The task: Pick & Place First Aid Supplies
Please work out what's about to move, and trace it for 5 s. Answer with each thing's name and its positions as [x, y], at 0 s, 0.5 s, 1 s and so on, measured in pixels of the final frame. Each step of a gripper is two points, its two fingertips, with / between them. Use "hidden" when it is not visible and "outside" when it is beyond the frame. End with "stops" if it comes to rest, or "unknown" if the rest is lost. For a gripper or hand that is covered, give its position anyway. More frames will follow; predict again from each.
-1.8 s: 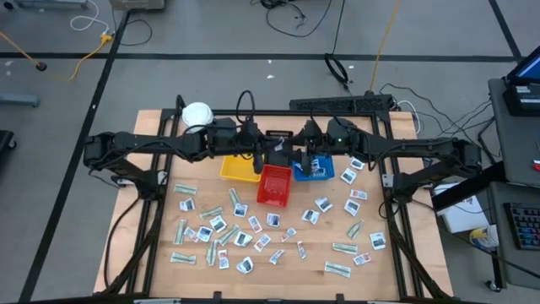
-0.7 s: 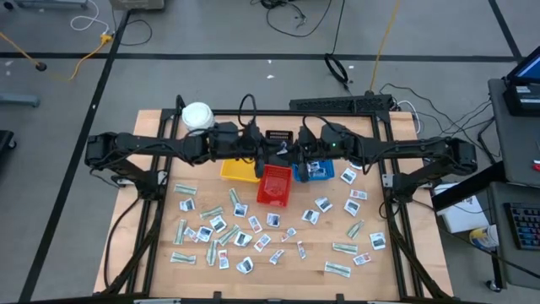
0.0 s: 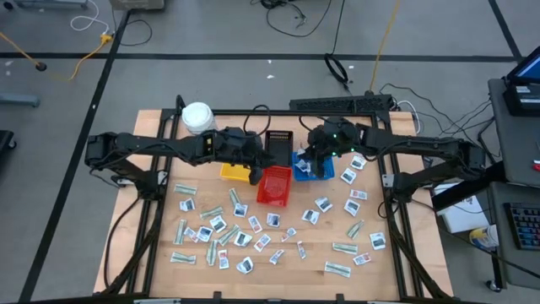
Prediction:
white and blue wipe packet: [301, 154] [313, 160] [313, 162] stops
robot's left gripper: [276, 157]/[277, 163] [274, 162]/[276, 167] [274, 162]/[276, 167] [260, 180]/[263, 183] [225, 201]/[231, 203] [213, 214]/[219, 216] [205, 230]/[212, 232] [205, 236]/[211, 237] [206, 234]/[206, 234] [207, 215]/[207, 215] [253, 177]/[253, 177]
robot's right gripper: [297, 155]/[297, 155] [312, 162]/[312, 162] [315, 164]/[315, 163] [312, 167]/[313, 160] [306, 163]/[307, 156] [303, 161]/[305, 153] [301, 159]/[302, 150] [300, 158]/[301, 149] [300, 157]/[301, 149] [298, 156]/[299, 148] [288, 160]/[286, 151]

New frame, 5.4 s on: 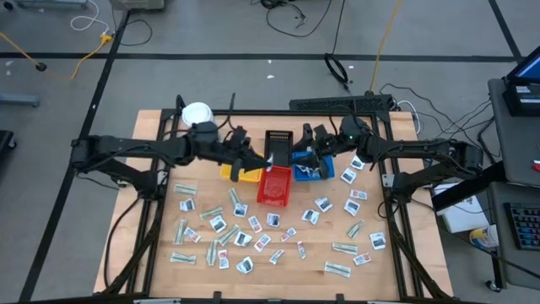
white and blue wipe packet: [270, 162] [289, 168] [294, 169] [298, 165] [304, 161] [311, 162] stops
robot's left gripper: [273, 163]/[273, 163] [292, 167]/[292, 167] [293, 167]/[293, 167] [289, 168]/[289, 170] [281, 168]/[281, 172] [279, 171]/[279, 175] [278, 173]/[277, 176] [269, 182]/[271, 184] [244, 187]/[250, 189] [236, 196]/[243, 198] [239, 210]/[246, 214]
robot's right gripper: [289, 159]/[285, 151] [292, 163]/[287, 155] [298, 170]/[294, 167] [295, 160]/[295, 160] [304, 148]/[304, 148] [314, 154]/[314, 154] [313, 160]/[313, 158] [314, 163]/[314, 154] stops

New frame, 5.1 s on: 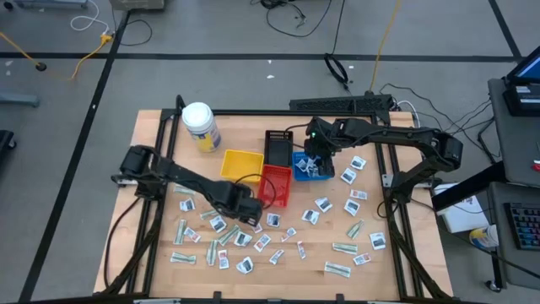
white and blue wipe packet: hidden hidden hidden [251, 171] [263, 160] [273, 154] [277, 156] [283, 159] [302, 160] [312, 162] [307, 164]
robot's left gripper: [237, 212]/[244, 216] [238, 218]/[239, 218] [236, 203]/[237, 204] [241, 178]/[241, 178] [268, 160]/[268, 160] [278, 160]/[278, 160] [278, 158]/[278, 158] [276, 156]/[277, 160] [274, 160]/[275, 165] stops
robot's right gripper: [313, 161]/[312, 152] [311, 160]/[310, 151] [310, 159]/[309, 150] [298, 158]/[299, 149] [281, 156]/[278, 146] [275, 156]/[272, 145] [274, 153]/[274, 151] [278, 153]/[278, 153] [305, 154]/[305, 154] [310, 154]/[310, 154] [304, 160]/[304, 158]

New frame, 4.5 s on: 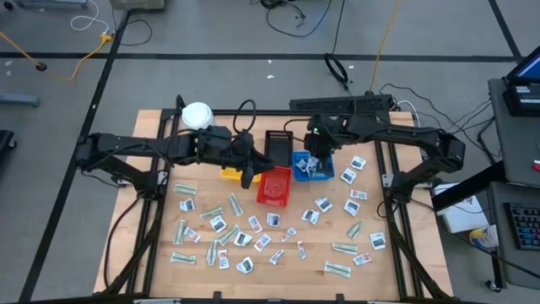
robot's left gripper: [274, 160]/[275, 166] [274, 161]/[275, 166] [270, 167]/[273, 169] [245, 192]/[251, 192] [234, 209]/[241, 208] [265, 216]/[271, 215] [273, 222]/[279, 221] [266, 221]/[273, 220] [265, 224]/[271, 224] [271, 228]/[271, 228] [271, 219]/[271, 219]
robot's right gripper: [310, 154]/[310, 154] [304, 160]/[304, 158] [300, 161]/[302, 151] [294, 162]/[296, 152] [294, 161]/[295, 150] [298, 152]/[298, 140] [300, 153]/[300, 141] [300, 153]/[300, 141] [298, 150]/[298, 139] stops

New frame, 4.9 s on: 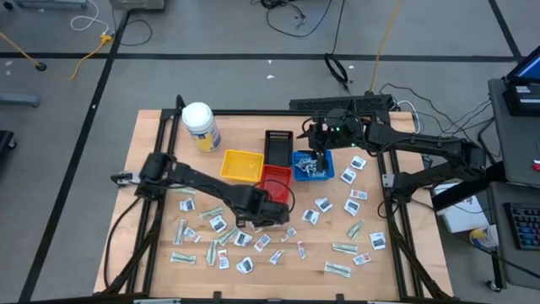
white and blue wipe packet: hidden hidden [273, 152] [275, 153] [281, 156] [292, 157] [303, 158] [312, 159] [315, 158] stops
robot's left gripper: [271, 222]/[271, 222] [259, 196]/[259, 196] [262, 157]/[262, 157] [275, 150]/[275, 150] [276, 152]/[276, 152] [278, 171]/[280, 175] [278, 178]/[280, 182] stops
robot's right gripper: [297, 149]/[296, 137] [296, 149]/[297, 138] [283, 156]/[284, 146] [280, 149]/[283, 143] [279, 153]/[279, 152] [296, 157]/[296, 157] [315, 150]/[315, 150] [313, 157]/[313, 157] [310, 161]/[313, 152] [325, 148]/[335, 143] [349, 159]/[360, 157]

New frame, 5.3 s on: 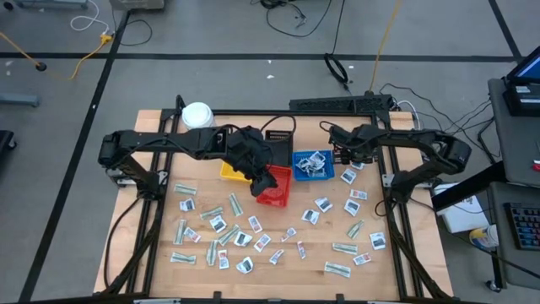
white and black wipe packet: [358, 162] [358, 162] hidden hidden hidden [296, 146] hidden hidden [275, 159] stops
robot's left gripper: [277, 181]/[279, 185] [277, 180]/[278, 185] [276, 179]/[278, 183] [263, 176]/[264, 181] [239, 166]/[240, 171] [227, 166]/[228, 170] [229, 166]/[230, 170] [228, 167]/[229, 171] [210, 177]/[215, 176] [185, 187]/[191, 187] [188, 193]/[196, 194]
robot's right gripper: [351, 159]/[362, 159] [357, 163]/[361, 163] [361, 160]/[361, 160] [357, 148]/[358, 148] [328, 137]/[328, 137] [286, 135]/[286, 135] [274, 149]/[274, 149] [274, 154]/[276, 147] [274, 144]/[279, 135] [274, 134]/[278, 124] [276, 136]/[279, 126]

